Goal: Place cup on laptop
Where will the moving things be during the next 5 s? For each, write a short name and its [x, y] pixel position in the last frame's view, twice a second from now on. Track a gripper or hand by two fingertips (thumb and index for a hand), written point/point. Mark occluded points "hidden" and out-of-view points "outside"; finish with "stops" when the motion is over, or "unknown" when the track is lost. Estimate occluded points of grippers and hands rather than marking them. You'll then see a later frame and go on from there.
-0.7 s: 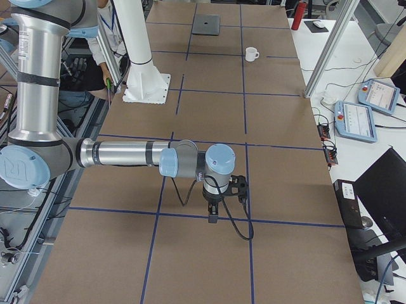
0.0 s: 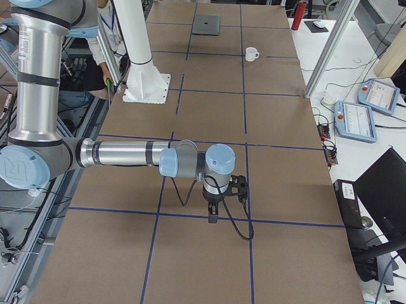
white cup: [251, 54] [251, 54] [251, 54] [251, 54] [251, 54] [252, 53] [253, 50] [254, 48] [242, 34] [228, 18] [216, 13]
right gripper: outside outside [244, 21]/[244, 18] [254, 37]/[254, 34] [258, 52]/[258, 49] [260, 56]/[260, 53] [261, 53]/[261, 51] [261, 50]/[261, 48] [248, 36]/[248, 35] [234, 21]/[234, 19] [222, 16]/[222, 15]
human hand: [110, 80]/[107, 85] [110, 80]/[107, 85] [110, 80]/[107, 85] [110, 80]/[107, 85] [110, 80]/[107, 85] [109, 79]/[106, 84] [107, 76]/[103, 82] [105, 74]/[101, 80] [105, 75]/[102, 81] [106, 76]/[104, 82] [108, 77]/[105, 84]

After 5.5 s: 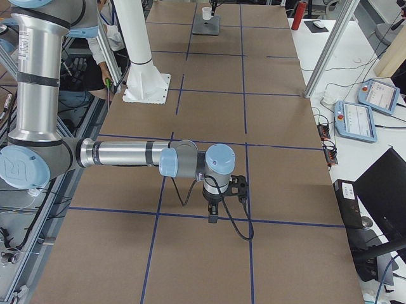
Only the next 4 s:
right gripper: [213, 16]/[213, 15] [212, 18]/[212, 17] [212, 20]/[212, 19] [212, 17]/[212, 15] [213, 9]/[213, 6] outside outside outside outside

